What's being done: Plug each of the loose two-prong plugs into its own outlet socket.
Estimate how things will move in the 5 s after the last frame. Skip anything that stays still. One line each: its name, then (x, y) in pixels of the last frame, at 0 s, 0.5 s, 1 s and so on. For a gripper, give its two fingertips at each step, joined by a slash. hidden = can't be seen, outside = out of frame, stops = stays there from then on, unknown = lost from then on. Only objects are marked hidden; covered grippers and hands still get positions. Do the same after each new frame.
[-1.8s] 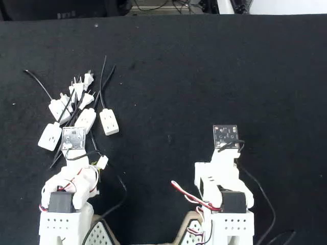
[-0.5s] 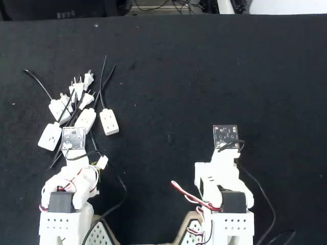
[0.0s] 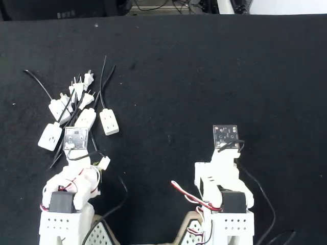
white outlet socket: hidden hidden hidden (75, 149) (75, 149) (75, 149) (75, 149) (75, 149) (74, 149) (69, 147) (56, 133)
white two-prong plug: (88, 81) (88, 81) (88, 81) (88, 81) (88, 81) (88, 81) (88, 81) (88, 81) (88, 81) (85, 80) (67, 82)
white two-prong plug: (87, 100) (87, 100) (87, 100) (87, 100) (87, 100) (87, 100) (87, 100) (87, 100) (87, 100) (87, 95) (87, 81)
left gripper: (75, 151)/(90, 151) (76, 150)/(92, 151) (64, 146)/(82, 145) (40, 138)/(61, 136) (3, 153)/(30, 114) (15, 112)/(52, 107) (60, 113)/(90, 114) (59, 126)/(88, 128) (60, 135)/(85, 137) (67, 132)/(81, 134) (55, 115)/(67, 116)
right gripper: (208, 152)/(232, 152) (208, 151)/(232, 151) (207, 144)/(231, 143) (203, 133)/(228, 129) (259, 149)/(295, 141) (249, 85)/(279, 81) (177, 107)/(203, 100) (170, 118)/(196, 109) (165, 126)/(190, 116) stops

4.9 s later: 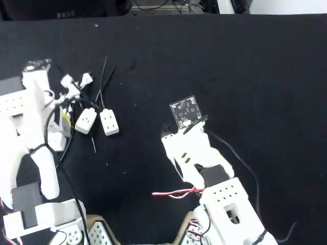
white outlet socket: (58, 137) (49, 118) (68, 117) (114, 139) (126, 148) (126, 150) (140, 154) (151, 158) stops
white two-prong plug: (67, 82) hidden hidden hidden (132, 96) (132, 96) (132, 96) (132, 96) (132, 96) (129, 94) (116, 96)
white two-prong plug: (86, 80) (91, 85) (94, 88) (94, 88) hidden (94, 88) stops
white two-prong plug: (75, 91) (80, 90) (84, 90) (84, 90) hidden (84, 90) stops
left gripper: (57, 119)/(69, 120) (47, 99)/(59, 99) (67, 97)/(79, 98) (116, 125)/(128, 129) (109, 127)/(126, 132) (100, 131)/(115, 135) (120, 143)/(130, 147) (133, 147)/(144, 150) (117, 138)/(132, 143) (107, 133)/(121, 138) (89, 132)/(101, 135)
right gripper: (165, 125)/(190, 116) (165, 125)/(190, 116) (176, 118)/(202, 112) (190, 109)/(217, 107) stops

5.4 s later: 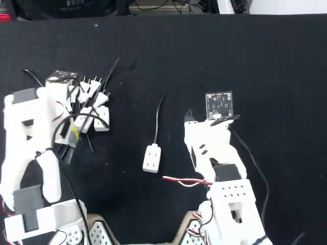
white outlet socket: (152, 158) (152, 158) (169, 160) (179, 161) (181, 162) (181, 162) (181, 162) (174, 164) (157, 169) (147, 172) (151, 167)
left gripper: (62, 131)/(78, 133) (96, 137)/(114, 143) (145, 150)/(156, 154) (158, 136)/(169, 140) (156, 126)/(180, 126) (152, 121)/(170, 119) (157, 120)/(174, 119) (153, 123)/(172, 120) (131, 130)/(153, 121) (117, 143)/(139, 140) (138, 162)/(147, 167)
right gripper: (190, 109)/(217, 107) (204, 108)/(227, 108) (214, 107)/(235, 109) (222, 106)/(240, 110) stops

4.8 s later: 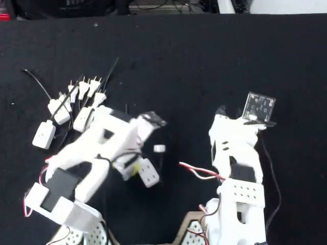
white outlet socket: (147, 172) (156, 159) (162, 162) (169, 156) (176, 148) hidden hidden hidden hidden (173, 146) (173, 153)
left gripper: (126, 166)/(135, 173) (156, 155)/(166, 160) (144, 146)/(154, 150) (154, 146)/(164, 151) (169, 148)/(179, 153) (138, 138)/(150, 141) (107, 128)/(120, 128) (88, 126)/(102, 125) (85, 129)/(100, 127) (85, 130)/(100, 128) (74, 131)/(88, 128)
right gripper: (223, 106)/(241, 110) (223, 106)/(241, 110) (223, 106)/(241, 110) (236, 121)/(254, 125) (252, 140)/(270, 144) (221, 153)/(237, 150) (189, 165)/(203, 155) (172, 164)/(186, 149) (166, 155)/(181, 139) (164, 151)/(175, 138) (167, 159)/(174, 145)

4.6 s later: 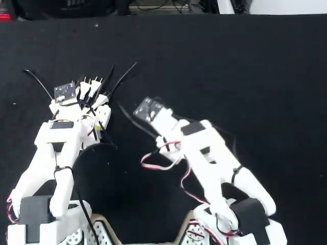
white outlet socket: (173, 146) (173, 155) (174, 163) stops
left gripper: (85, 130)/(100, 128) (72, 131)/(85, 127) (58, 133)/(69, 127) (58, 133)/(69, 127) (51, 129)/(62, 122) (61, 106)/(81, 105) (68, 100)/(87, 103) (69, 102)/(87, 106) (61, 90)/(76, 92) (57, 122)/(73, 131) (56, 122)/(69, 130)
right gripper: (163, 150)/(174, 138) (168, 161)/(173, 146) (173, 172)/(173, 155) (170, 152)/(179, 136) (169, 142)/(189, 133) (169, 142)/(190, 133) (174, 139)/(195, 131) (177, 137)/(198, 130) stops

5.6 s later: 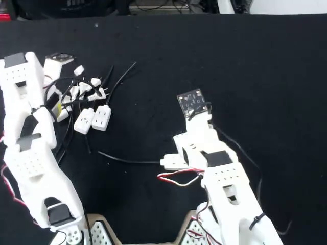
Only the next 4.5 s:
white two-prong plug: (98, 95) (106, 99) hidden hidden (124, 114) (124, 114) (123, 114) (122, 114) (134, 113) (194, 109)
white two-prong plug: (93, 83) hidden hidden hidden (125, 109) (125, 109) (123, 109) stops
left gripper: (52, 108)/(60, 111) (92, 107)/(100, 111) (150, 117)/(158, 121) (155, 112)/(172, 121) (92, 125)/(112, 129) (84, 133)/(105, 133) (79, 132)/(99, 130) (74, 131)/(94, 127) (71, 130)/(89, 125) (71, 130)/(89, 125)
right gripper: (177, 137)/(198, 130) (188, 132)/(211, 128) (202, 127)/(226, 127) (202, 127)/(226, 127) (180, 133)/(201, 127) (149, 130)/(167, 117) (139, 125)/(153, 114) (129, 120)/(139, 110) (133, 115)/(141, 108) (193, 112)/(202, 107)

